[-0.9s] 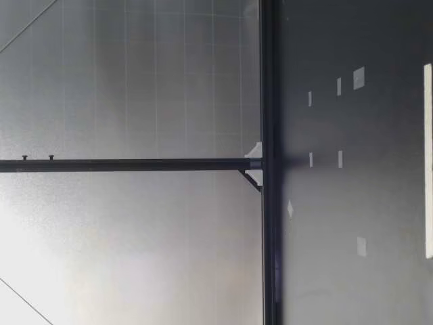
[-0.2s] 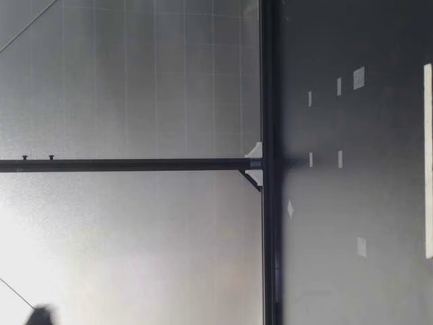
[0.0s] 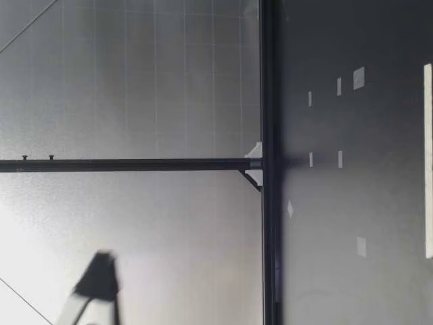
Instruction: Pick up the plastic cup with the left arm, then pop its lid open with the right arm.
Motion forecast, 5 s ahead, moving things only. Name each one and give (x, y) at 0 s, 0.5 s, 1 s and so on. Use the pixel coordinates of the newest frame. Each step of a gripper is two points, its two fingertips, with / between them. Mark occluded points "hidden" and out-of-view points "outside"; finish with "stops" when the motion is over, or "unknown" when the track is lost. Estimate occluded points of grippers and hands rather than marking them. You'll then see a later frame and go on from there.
right gripper: (106, 253)/(101, 254) (269, 196)/(259, 191) (407, 135)/(385, 134) outside outside outside outside outside outside outside (119, 110)/(124, 112)

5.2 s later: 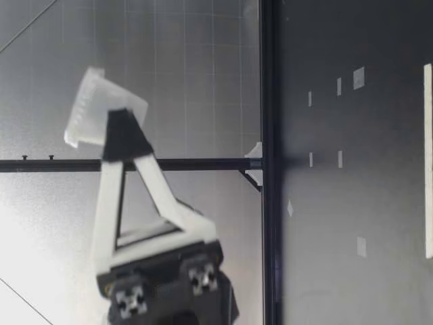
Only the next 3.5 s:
translucent plastic cup: (107, 112) (117, 89) (118, 87) (133, 86) (133, 86) (133, 86) (129, 86) (129, 86)
clear plastic lid: (83, 107) (87, 83) (67, 82) hidden hidden hidden hidden hidden
right gripper: (119, 110)/(124, 112) (129, 85)/(135, 87) (131, 81)/(137, 83) (146, 82)/(154, 84) (146, 81)/(154, 84) (145, 81)/(153, 83) (141, 82)/(149, 84) (141, 82)/(149, 84)
left gripper: outside (132, 41)/(53, 6) (72, 43)/(17, 0) outside outside outside outside outside

